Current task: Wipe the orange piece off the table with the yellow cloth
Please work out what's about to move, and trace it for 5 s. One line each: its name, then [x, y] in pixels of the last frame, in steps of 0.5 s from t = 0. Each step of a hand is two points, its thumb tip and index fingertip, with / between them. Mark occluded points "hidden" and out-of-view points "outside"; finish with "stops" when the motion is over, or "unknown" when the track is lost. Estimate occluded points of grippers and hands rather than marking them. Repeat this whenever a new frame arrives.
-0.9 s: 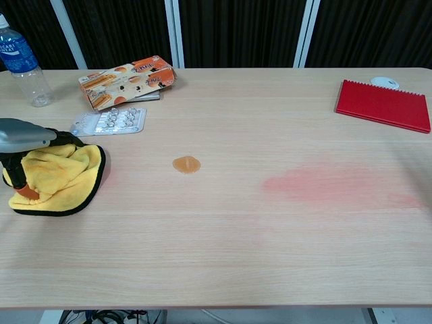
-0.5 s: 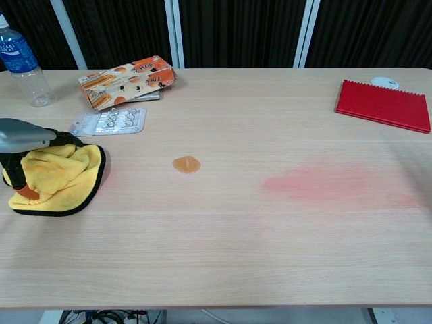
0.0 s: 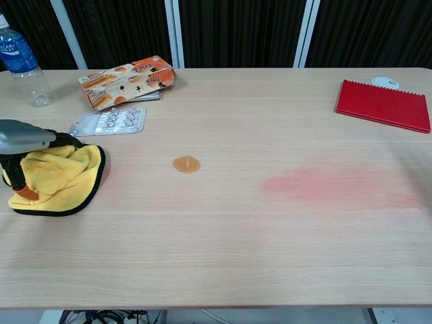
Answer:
yellow cloth with black trim: [57, 180] [55, 180] [75, 161] [127, 142] [191, 165] [201, 169] [176, 160] [123, 149] [115, 144] [172, 156] [196, 158]
five-fingered robot hand: [36, 198]/[84, 148] [38, 196]/[74, 155] [65, 171]/[90, 136] [119, 149]/[139, 116] [180, 171]/[204, 138] [191, 178]/[214, 147] [168, 168]/[190, 140] [118, 157]/[138, 131] [111, 151]/[130, 124] [166, 167]/[187, 139] [190, 167]/[212, 140]

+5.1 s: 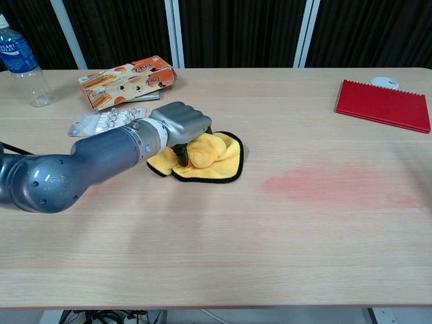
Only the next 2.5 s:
yellow cloth with black trim: [197, 157] [149, 138] [110, 126] [56, 76] [36, 97] [53, 140]
five-fingered robot hand: [191, 165]/[212, 138] [145, 147]/[163, 120] [105, 131]/[123, 103] [52, 84]/[57, 52] [28, 103]/[33, 72] [22, 125]/[43, 63]

